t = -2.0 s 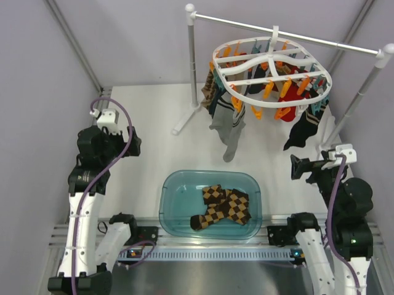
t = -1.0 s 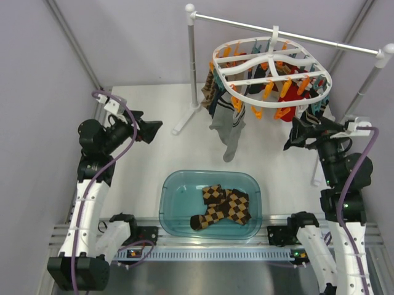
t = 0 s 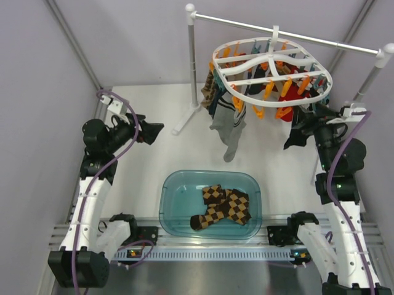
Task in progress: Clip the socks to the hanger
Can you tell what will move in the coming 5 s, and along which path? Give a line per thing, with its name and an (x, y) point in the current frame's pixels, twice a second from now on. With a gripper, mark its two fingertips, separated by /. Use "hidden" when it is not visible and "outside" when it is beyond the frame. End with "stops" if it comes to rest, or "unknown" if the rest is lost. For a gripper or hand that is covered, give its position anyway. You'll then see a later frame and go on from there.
robot's left gripper: (145, 116)/(162, 124) (146, 117)/(163, 124) (153, 119)/(168, 130) (196, 127)/(203, 143) (281, 137)/(284, 146) (279, 115)/(289, 128) (266, 136)/(273, 157) (213, 182)/(209, 200) (213, 185)/(201, 193) (218, 193)/(205, 198) (213, 198)/(211, 199)
robot's right gripper: (296, 102)/(316, 103) (301, 103)/(308, 103) (301, 102)/(306, 102) (296, 107)/(300, 108) (294, 110)/(296, 111) (292, 110)/(295, 111) (292, 112)/(295, 112) (295, 114)/(297, 115) stops

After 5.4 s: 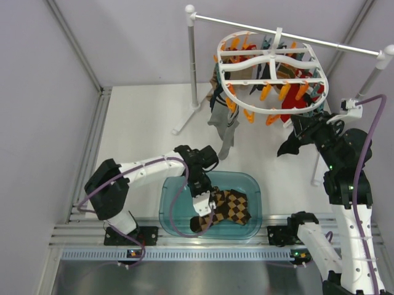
brown argyle sock: (211, 209) (220, 196) (260, 150) (259, 161) (260, 155) (260, 153) (261, 152) (261, 152) (260, 152) (261, 150) (264, 144)
robot's left gripper: (208, 198)/(208, 198) (231, 175)/(231, 175) (261, 132)/(261, 132) (269, 139)/(269, 139) (271, 132)/(271, 132) (272, 133)/(272, 133) (275, 130)/(275, 130) (275, 130)/(275, 130) (274, 130)/(274, 130) (273, 128)/(273, 128) (278, 124)/(278, 124)

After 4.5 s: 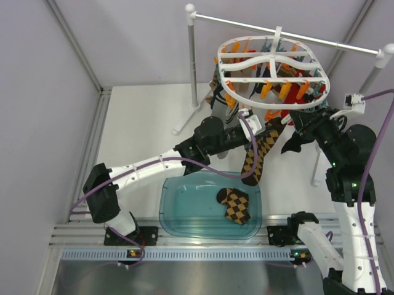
brown argyle sock: (260, 150) (263, 144) (271, 143) (279, 142) (278, 146) (279, 145) (280, 144) (286, 142) (287, 141) (289, 140) (281, 142)
robot's left gripper: (273, 128)/(273, 128) (278, 124)/(278, 124) (278, 123)/(279, 124) (259, 125)/(265, 137) (263, 119)/(270, 132) (271, 114)/(279, 127) (276, 118)/(279, 121) (275, 115)/(282, 127) (276, 108)/(287, 123) (279, 108)/(291, 125) (267, 120)/(278, 136)
robot's right gripper: (292, 111)/(295, 111) (292, 111)/(294, 111) (287, 110)/(297, 112) (287, 112)/(300, 114) (286, 116)/(305, 116) (281, 125)/(301, 125) (278, 119)/(292, 121) (282, 110)/(294, 112) (285, 112)/(296, 114) (292, 113)/(304, 116) (293, 113)/(304, 115)

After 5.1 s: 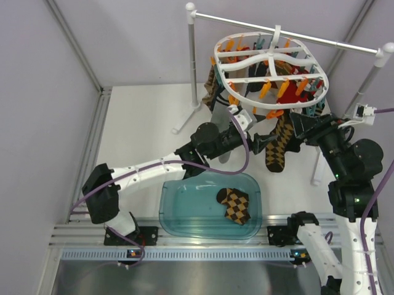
white oval clip hanger: (271, 73) (270, 73) (269, 73) (267, 72) (267, 72) (267, 72) (266, 71) (261, 70) (260, 72) (265, 71) (264, 71)
brown argyle sock: (280, 142) (273, 142) (263, 140) (259, 136) (256, 135) (258, 134) (257, 136) (257, 136) (273, 144) (272, 137) (278, 144)
robot's left gripper: (266, 118)/(277, 134) (264, 121)/(278, 138) (253, 114)/(269, 127) (242, 105)/(257, 116) (240, 107)/(254, 123) (239, 102)/(251, 118) (249, 106)/(253, 112) (253, 109)/(256, 115) (265, 116)/(268, 121) stops
robot's right gripper: (293, 112)/(304, 115) (293, 112)/(302, 115) (292, 111)/(301, 113) (292, 110)/(301, 113) (292, 107)/(301, 109) (293, 106)/(302, 108) (292, 106)/(301, 108) (297, 100)/(306, 102) (297, 102)/(311, 104) (294, 112)/(303, 111) (285, 115)/(289, 117)

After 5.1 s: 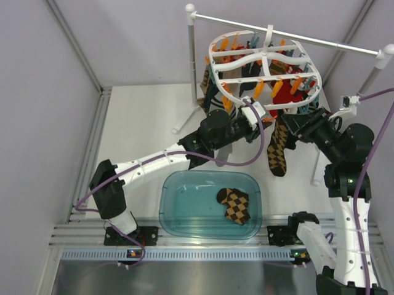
brown argyle sock: (278, 145) (272, 137) (278, 144) (273, 137) (278, 141) (279, 143) (279, 144) (282, 138) (281, 140) stops
robot's right gripper: (284, 115)/(289, 117) (280, 113)/(285, 116) (277, 115)/(281, 117) (276, 116)/(277, 117) (276, 115)/(277, 116) (277, 112)/(278, 112) (276, 110)/(276, 110) (273, 112)/(280, 113) (279, 114)/(287, 115) (273, 111)/(279, 114) (269, 109)/(273, 111)

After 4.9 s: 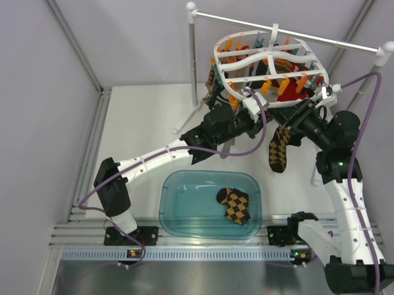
white oval clip hanger: (270, 71) (270, 69) (269, 68) (263, 67) (257, 67) stops
brown argyle sock: (280, 144) (278, 138) (280, 141) (280, 134) (281, 134) (280, 131) (281, 134) (281, 132) (281, 135) stops
robot's left gripper: (269, 114)/(272, 117) (269, 114)/(271, 117) (268, 112)/(271, 115) (264, 115)/(272, 128) (230, 151)/(233, 167) (229, 187)/(229, 198) (229, 190)/(235, 202) (239, 197)/(239, 197) (234, 194)/(239, 202) (232, 198)/(239, 204) (233, 195)/(237, 198)
robot's right gripper: (269, 109)/(273, 111) (269, 109)/(273, 111) (269, 106)/(274, 109) (272, 105)/(273, 105) (275, 102)/(276, 103) (275, 104)/(277, 104) (276, 104)/(278, 105) (277, 104)/(278, 105) (276, 107)/(278, 107) stops

